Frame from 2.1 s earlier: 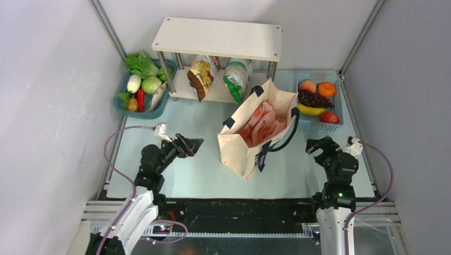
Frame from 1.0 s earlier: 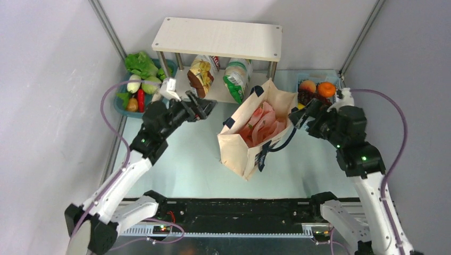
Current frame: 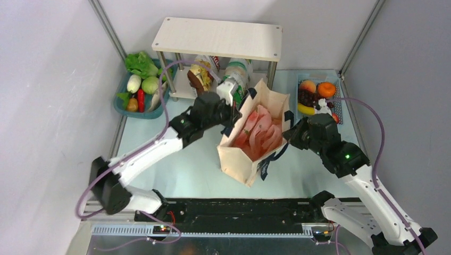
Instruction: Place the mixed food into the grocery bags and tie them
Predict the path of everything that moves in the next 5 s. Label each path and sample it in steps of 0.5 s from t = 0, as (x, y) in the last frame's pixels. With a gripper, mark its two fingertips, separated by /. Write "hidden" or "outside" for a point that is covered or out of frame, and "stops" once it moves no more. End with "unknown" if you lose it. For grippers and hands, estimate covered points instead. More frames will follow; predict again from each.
beige canvas tote bag: (255, 133) (261, 139) (267, 144) (263, 142) (264, 142) (269, 143) (273, 145) (276, 146) (278, 147) (278, 147) (275, 144)
pink plastic bag: (259, 133) (261, 140) (267, 144) (266, 146) (266, 144) (260, 134) (206, 116) (174, 141) (166, 145) (169, 143) (170, 143)
robot's left gripper: (242, 115)/(242, 115) (221, 131)/(221, 131) (226, 121)/(241, 127) (259, 128)/(277, 137) (263, 142)/(264, 142) (250, 124)/(250, 124) (181, 119)/(181, 119) (169, 138)/(169, 138) (173, 139)/(173, 139) (181, 141)/(181, 141) (182, 141)/(182, 141)
robot's right gripper: (284, 133)/(284, 133) (297, 139)/(297, 139) (292, 137)/(292, 137) (288, 133)/(288, 133) (288, 132)/(288, 132) (296, 134)/(296, 134) (293, 130)/(293, 130) (283, 123)/(300, 129) (291, 129)/(309, 135) (279, 126)/(300, 128) (257, 123)/(276, 131)

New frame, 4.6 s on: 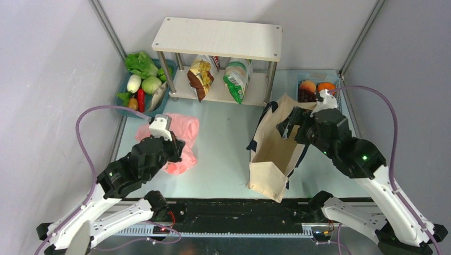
beige canvas tote bag: (278, 147) (274, 142) (269, 138) (265, 129) (261, 118) (258, 108) stops
pink plastic bag: (170, 142) (170, 144) (170, 145) (170, 145) (171, 145) (172, 145) (176, 146) (177, 150) (183, 154) (195, 155) (205, 154)
robot's left gripper: (184, 142)/(184, 142) (180, 141)/(180, 141) (176, 142)/(176, 142) (177, 142)/(177, 142) (183, 146)/(183, 146) (180, 145)/(180, 145) (182, 146)/(182, 146) (181, 145)/(181, 145) (150, 139)/(150, 139) (151, 140)/(154, 139) (156, 138)/(175, 138)
robot's right gripper: (277, 125)/(297, 128) (255, 121)/(267, 127) (265, 105)/(265, 105) (252, 64)/(260, 78) (240, 87)/(254, 90) (221, 164)/(235, 160) (197, 170)/(211, 171) (192, 165)/(196, 166) (222, 165)/(222, 165) (248, 161)/(248, 161) (251, 165)/(251, 165)

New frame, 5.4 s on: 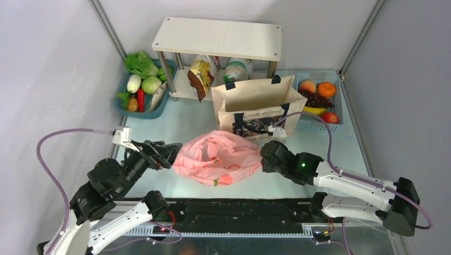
pink plastic bag: (217, 158) (225, 158) (226, 160) (229, 159) (231, 161) (231, 163) (231, 164) (232, 164) (230, 159) (232, 159) (235, 159)
robot's left gripper: (165, 141)/(181, 142) (180, 146)/(196, 156) (186, 150)/(200, 162) (193, 156)/(193, 156) (191, 143)/(191, 143) (198, 146)/(198, 146) (202, 149)/(202, 149) (205, 149)/(205, 149) (199, 141)/(199, 141) (183, 133)/(183, 133) (174, 136)/(174, 136)
robot's right gripper: (262, 162)/(262, 162) (270, 162)/(270, 162) (269, 165)/(269, 165) (270, 164)/(270, 164) (271, 160)/(284, 160) (235, 158)/(247, 156) (221, 152)/(234, 153) (223, 143)/(234, 147) (229, 145)/(229, 145) (263, 148)/(263, 148) (298, 154)/(300, 155)

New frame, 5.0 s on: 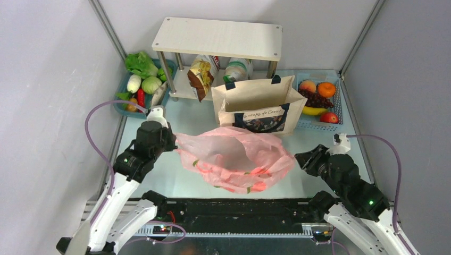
pink plastic bag: (235, 159) (236, 166) (235, 166) (234, 158) (237, 152) (240, 155) (235, 156) (252, 152) (252, 152) (263, 155) (282, 143)
robot's left gripper: (175, 137)/(175, 137) (184, 136)/(184, 136) (182, 136)/(182, 136) (177, 135)/(177, 135) (169, 132)/(169, 132) (181, 132)/(196, 136) (220, 141)/(220, 141) (245, 150)/(245, 150) (257, 153)/(257, 153) (270, 153)/(270, 153) (282, 142)/(282, 142)
robot's right gripper: (296, 154)/(300, 156) (269, 164)/(283, 162) (278, 169)/(295, 167) (282, 165)/(282, 165) (300, 141)/(300, 141) (271, 137)/(271, 137) (263, 134)/(263, 134) (258, 132)/(258, 132) (257, 132)/(257, 132) (249, 132)/(249, 132) (245, 127)/(245, 127)

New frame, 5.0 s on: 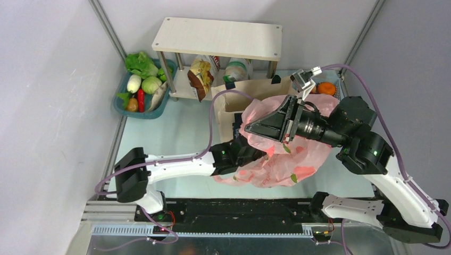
pink plastic bag: (282, 143) (285, 137) (254, 161) (246, 165) (246, 163) (247, 162) (247, 163) (247, 162) (245, 157) (238, 151) (230, 151)
robot's left gripper: (282, 142)/(282, 142) (260, 155)/(260, 155) (248, 146)/(251, 149) (219, 131)/(235, 140) (191, 133)/(211, 139) (188, 157)/(199, 163) (206, 168)/(219, 175) (215, 159)/(215, 159) (200, 137)/(200, 137) (196, 127)/(196, 127) (184, 120)/(184, 120)
robot's right gripper: (245, 127)/(245, 127) (259, 91)/(259, 91) (282, 113)/(282, 113) (282, 128)/(282, 128) (284, 130)/(284, 130) (280, 130)/(280, 130) (277, 129)/(277, 129) (285, 130)/(285, 130) (296, 136)/(296, 136) (288, 127)/(304, 130) (305, 106)/(326, 113)

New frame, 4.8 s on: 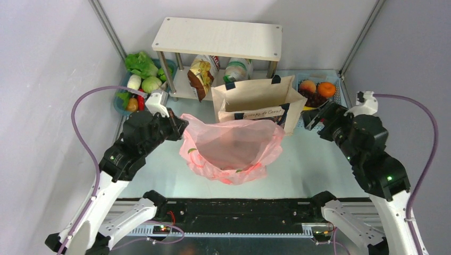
pink plastic bag: (231, 150) (227, 152) (226, 153) (226, 153) (226, 153) (225, 153) (224, 153) (223, 154) (221, 154) stops
bunch of dark red grapes: (314, 100) (314, 100) (314, 100) (314, 100) (314, 100) (314, 100) (291, 96) (267, 91) (219, 123) (214, 135) (218, 149)
robot's right gripper: (303, 111)/(323, 119) (296, 100)/(316, 109) (325, 92)/(340, 108) (320, 86)/(330, 102) (308, 89)/(315, 105) (313, 98)/(314, 100) (320, 75)/(321, 77) (284, 72)/(286, 72) (216, 129)/(218, 125) (217, 147)/(217, 143) (224, 148)/(230, 122)

